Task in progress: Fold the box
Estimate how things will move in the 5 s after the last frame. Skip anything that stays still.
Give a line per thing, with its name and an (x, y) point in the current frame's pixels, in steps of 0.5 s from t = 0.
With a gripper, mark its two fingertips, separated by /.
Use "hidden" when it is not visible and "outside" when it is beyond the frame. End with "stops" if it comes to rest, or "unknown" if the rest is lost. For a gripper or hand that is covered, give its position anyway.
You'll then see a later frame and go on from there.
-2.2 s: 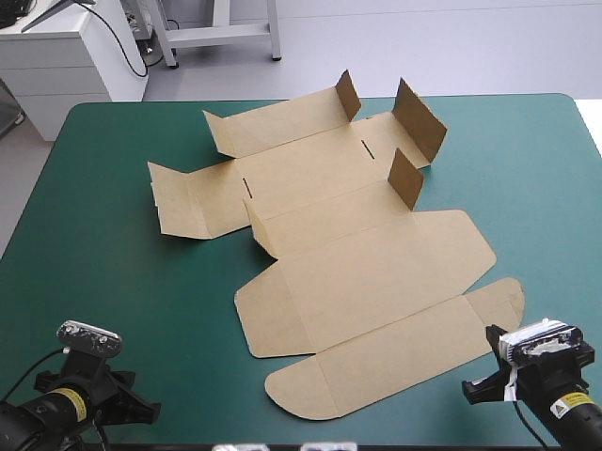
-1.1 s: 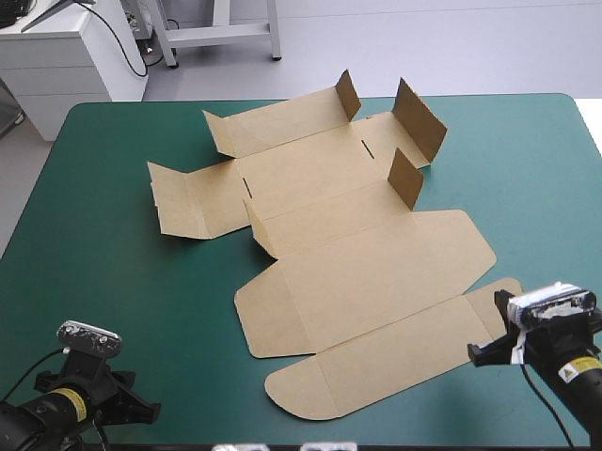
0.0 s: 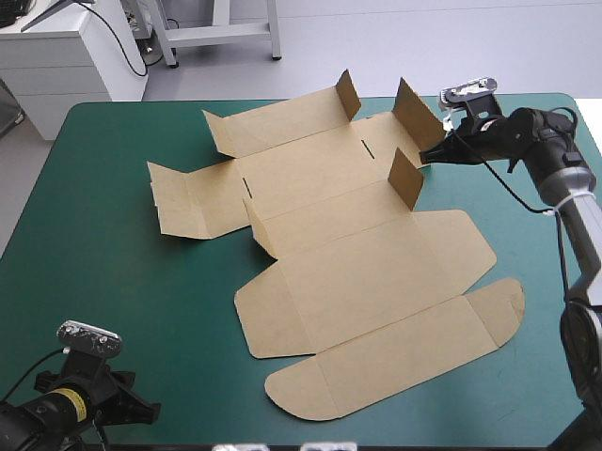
brown cardboard box: (339, 246) (339, 246) (339, 246) (339, 247) (340, 247) (314, 255) (288, 276) (274, 292) (264, 307) (280, 299) (290, 307)
right gripper: (441, 152)/(464, 141) (422, 167)/(447, 154) (412, 176)/(435, 163) (407, 182)/(427, 169) (402, 187)/(419, 175) (378, 191)/(385, 186) (331, 195)/(334, 189) (304, 205)/(306, 199) (282, 215)/(283, 209) (296, 207)/(297, 202) (303, 213)/(305, 204)

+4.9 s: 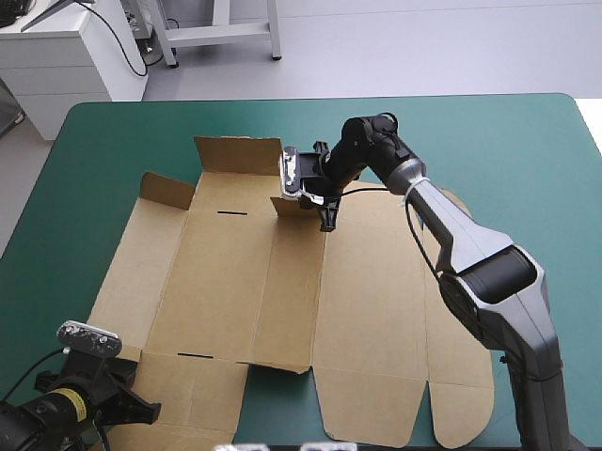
left gripper: (119, 379)/(124, 381) (119, 379)/(124, 381) (119, 379)/(124, 381) (119, 379)/(124, 381) (117, 365)/(123, 367) (112, 342)/(120, 344) (69, 280)/(76, 283) (87, 248)/(93, 251) (111, 230)/(117, 234) (89, 230)/(98, 236) (68, 237)/(85, 247)
right gripper: (303, 212)/(304, 207) (306, 216)/(309, 191) (318, 186)/(322, 158) (363, 151)/(376, 125) (428, 156)/(446, 137) (496, 188)/(518, 176) (492, 232)/(515, 216) (495, 259)/(518, 242) (498, 279)/(519, 259) (497, 278)/(519, 258) (496, 273)/(517, 253)

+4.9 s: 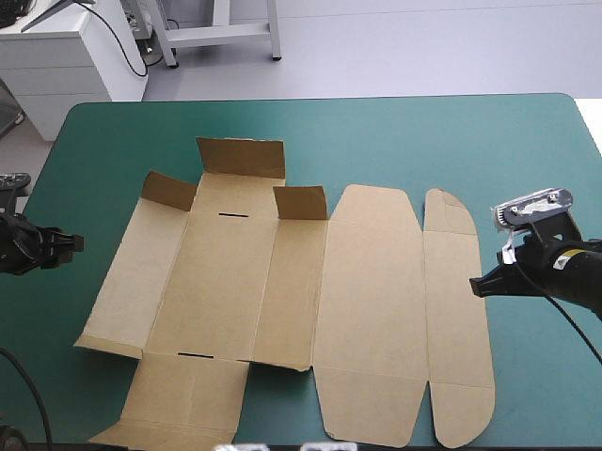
brown cardboard box: (291, 307) (291, 307) (292, 307) (293, 307) (294, 307) (296, 297) (305, 284) (329, 291) (337, 299) (327, 303) (318, 306)
left gripper: (62, 233)/(81, 243) (89, 252)/(100, 260) (115, 271)/(119, 277) (142, 290)/(137, 293) (147, 291)/(143, 294) (156, 274)/(152, 279) (180, 230)/(177, 236) (235, 184)/(236, 190) (281, 169)/(282, 175) (283, 175)/(283, 181) (270, 180)/(270, 186)
right gripper: (497, 273)/(517, 254) (496, 269)/(516, 250) (495, 265)/(514, 246) (494, 260)/(513, 241) (494, 258)/(513, 239) (494, 257)/(513, 239) (494, 252)/(512, 233) (495, 238)/(511, 219) (496, 230)/(512, 210) (496, 221)/(509, 205) (492, 195)/(497, 187)

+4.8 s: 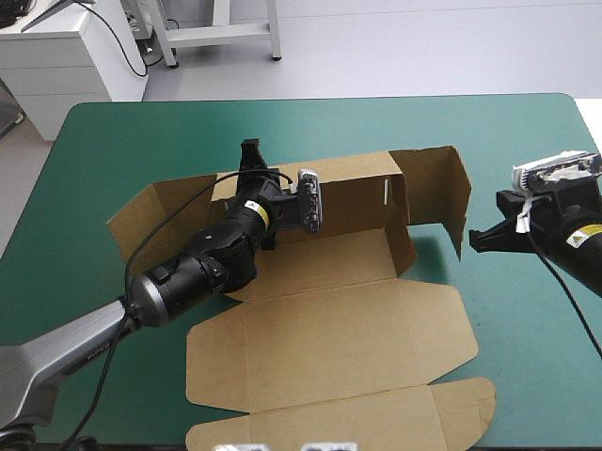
brown cardboard box: (318, 304) (318, 308) (318, 311) (316, 311) (315, 311) (314, 311) (313, 312) (312, 312) (312, 312) (303, 315) (300, 315)
left gripper: (269, 178)/(269, 184) (271, 184)/(271, 191) (273, 190)/(273, 196) (274, 189)/(274, 196) (276, 189)/(276, 196) (277, 189)/(277, 195) (277, 189)/(277, 195) (277, 189)/(277, 195) (277, 189)/(277, 195) (275, 189)/(275, 195) (271, 188)/(271, 195)
right gripper: (498, 205)/(503, 196) (481, 177)/(486, 169) (463, 154)/(468, 148) (443, 161)/(448, 156) (423, 169)/(429, 164) (411, 181)/(416, 177) (410, 202)/(416, 198) (403, 224)/(407, 219) (403, 243)/(405, 238) (397, 263)/(400, 257) (376, 269)/(393, 240)

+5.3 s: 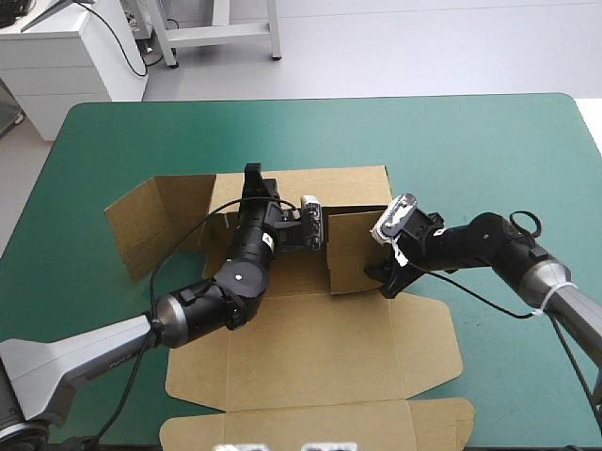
brown cardboard box: (298, 315) (298, 314) (302, 317) (312, 321) (322, 317) (328, 313) (334, 312) (339, 312) (344, 306) (348, 298) (348, 297)
left gripper: (269, 188)/(269, 195) (267, 188)/(267, 195) (276, 178)/(275, 210) (300, 176)/(297, 236) (330, 197)/(325, 260) (298, 193)/(293, 244) (210, 165)/(210, 195) (122, 137)/(127, 146) (103, 130)/(110, 134) stops
right gripper: (364, 272)/(388, 230) (374, 252)/(397, 227) (377, 246)/(391, 232) (379, 240)/(387, 234) (383, 237)/(389, 232) (391, 235)/(396, 230) (402, 235)/(408, 230) (413, 235)/(419, 230) (406, 224)/(412, 220) (394, 209)/(401, 206) (390, 192)/(410, 186)

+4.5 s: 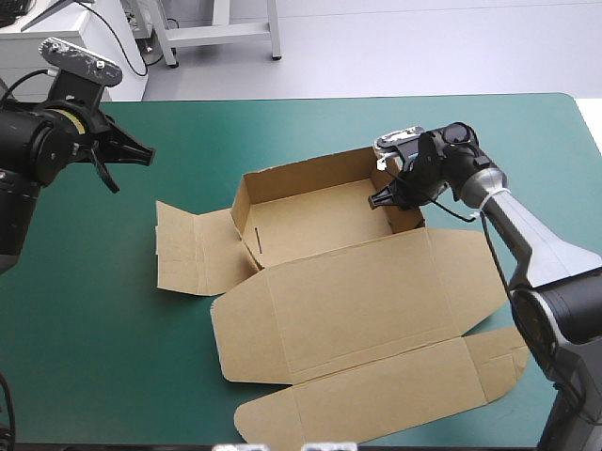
brown cardboard box: (348, 298) (348, 297) (348, 297) (350, 297) (365, 286) (396, 232) (398, 226) (399, 221) (403, 219) (411, 220) (409, 226)
left gripper: (107, 129)/(114, 133) (105, 132)/(112, 135) (106, 155)/(112, 157) (109, 196)/(116, 199) (112, 204)/(119, 207) (106, 215)/(113, 218) (139, 205)/(144, 208) (171, 195)/(175, 198) (210, 180)/(213, 183) (243, 167)/(245, 172) (252, 171)/(253, 176)
right gripper: (393, 208)/(400, 205) (390, 191)/(410, 185) (389, 187)/(415, 179) (393, 199)/(411, 192) (412, 187)/(418, 184) (471, 133)/(477, 130) (483, 127)/(490, 124) (496, 121)/(503, 118) (500, 118)/(508, 116) (498, 120)/(506, 117) (491, 124)/(499, 121)

